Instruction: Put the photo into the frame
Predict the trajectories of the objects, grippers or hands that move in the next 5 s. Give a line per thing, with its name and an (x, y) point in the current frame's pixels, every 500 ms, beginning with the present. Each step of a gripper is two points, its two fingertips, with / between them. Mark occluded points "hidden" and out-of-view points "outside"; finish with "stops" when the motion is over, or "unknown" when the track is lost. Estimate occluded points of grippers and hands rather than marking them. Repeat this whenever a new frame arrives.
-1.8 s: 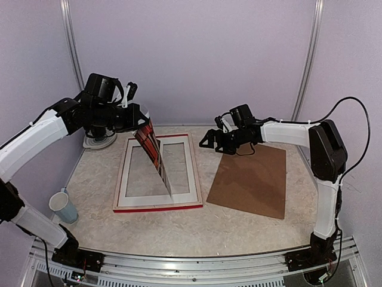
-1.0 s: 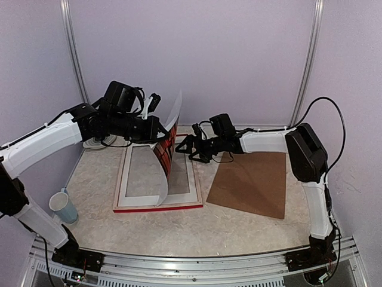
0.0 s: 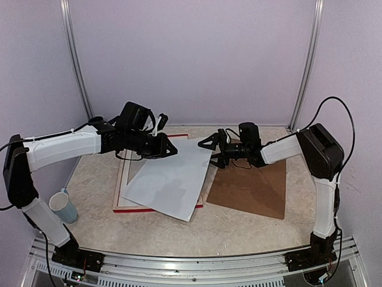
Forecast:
photo print with white back: (171, 178) (171, 178) (171, 179) (170, 178) (169, 176) (168, 170) (167, 163) (163, 165) (161, 168) (160, 169) (164, 165)
robot's left gripper: (174, 152)/(176, 152) (148, 159)/(151, 158) (140, 171)/(142, 170) (144, 175)/(146, 174) (139, 171)/(141, 170) (128, 168)/(131, 166) (117, 166)/(124, 160) (112, 170)/(124, 160) (115, 175)/(128, 165) (117, 177)/(127, 167) (122, 176)/(130, 168)
robot's right gripper: (199, 145)/(205, 160) (197, 155)/(204, 165) (190, 163)/(199, 175) (193, 173)/(200, 183) (194, 173)/(194, 174) (190, 164)/(190, 164) (190, 153)/(190, 153) (186, 154)/(186, 154) (185, 158)/(185, 158) (185, 154)/(185, 154) (186, 151)/(186, 151)

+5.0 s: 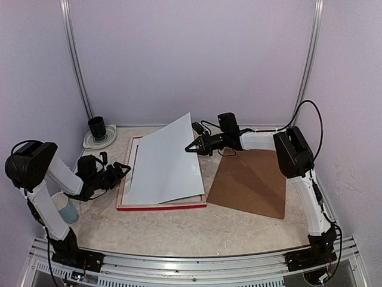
robot's right gripper: (186, 151)/(186, 151) (187, 145)/(187, 146) (188, 149)/(188, 152) (187, 148)/(187, 150) (184, 149)/(184, 150) (186, 159)/(186, 160) (186, 159)/(188, 164) (186, 154)/(190, 159) (189, 158)/(194, 163) (193, 155)/(200, 159) (200, 145)/(212, 147)

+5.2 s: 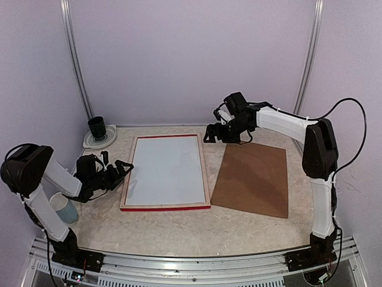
brown backing board: (253, 178) (253, 178) (253, 178) (253, 178) (253, 178) (253, 178) (253, 177) (252, 175) (252, 169) (249, 162) (244, 155)
robot's left gripper: (123, 177)/(133, 166) (126, 163)/(140, 156) (150, 148)/(167, 145) (192, 145)/(209, 145) (214, 165)/(233, 168) (219, 177)/(238, 181) (217, 178)/(237, 182) (217, 178)/(237, 181) (216, 177)/(236, 180) (216, 175)/(235, 177) (212, 173)/(232, 173)
robot's right gripper: (204, 141)/(222, 142) (237, 158)/(254, 163) (253, 161)/(270, 169) (274, 167)/(290, 178) (277, 173)/(293, 184) (275, 174)/(290, 185) (274, 174)/(289, 185) (273, 172)/(287, 183) (275, 152)/(286, 163) (274, 136)/(281, 148) (267, 122)/(270, 134)

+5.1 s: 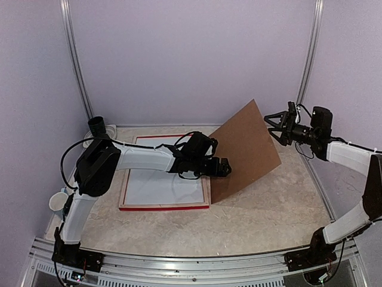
brown backing board: (242, 154) (235, 149) (227, 145) (219, 143) (212, 142) (206, 142) (199, 145) (193, 149) (186, 153) (180, 161) (177, 167)
robot's left gripper: (211, 172)/(231, 172) (208, 170)/(227, 169) (198, 170)/(217, 168) (188, 146)/(205, 141) (188, 135)/(203, 127) (188, 127)/(201, 118) (188, 121)/(200, 110) (186, 121)/(197, 110) (166, 134)/(176, 124) (152, 154)/(160, 145) (143, 165)/(150, 156)
robot's right gripper: (264, 118)/(267, 131) (251, 114)/(253, 126) (239, 116)/(240, 129) (225, 115)/(227, 128) (213, 117)/(214, 129) (208, 119)/(206, 131) (204, 142)/(204, 154) (204, 157)/(207, 168) (205, 163)/(210, 173) stops

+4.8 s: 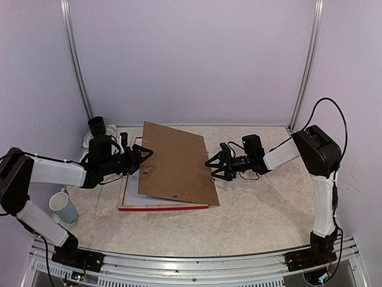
robot's left gripper: (145, 161)/(152, 152) (141, 174)/(148, 164) (137, 173)/(144, 162) (132, 166)/(142, 156) (131, 168)/(141, 159) (128, 169)/(138, 160) stops
robot's right gripper: (206, 165)/(212, 175) (206, 159)/(213, 169) (207, 153)/(216, 162) (211, 155)/(223, 161) (217, 169)/(234, 170) (220, 180)/(239, 176) (218, 178)/(238, 173) (217, 177)/(237, 172) (214, 173)/(234, 168) (215, 175)/(235, 169) (215, 178)/(235, 172)

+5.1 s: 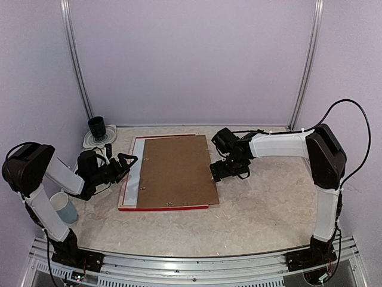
robot's right gripper: (215, 178)/(235, 172) (213, 178)/(234, 172) (210, 175)/(231, 169) (213, 178)/(234, 172) (215, 178)/(235, 172) (213, 176)/(233, 169) (216, 155)/(237, 150) (215, 141)/(234, 137) (208, 142)/(226, 139) (207, 146)/(225, 142) (208, 148)/(226, 144)

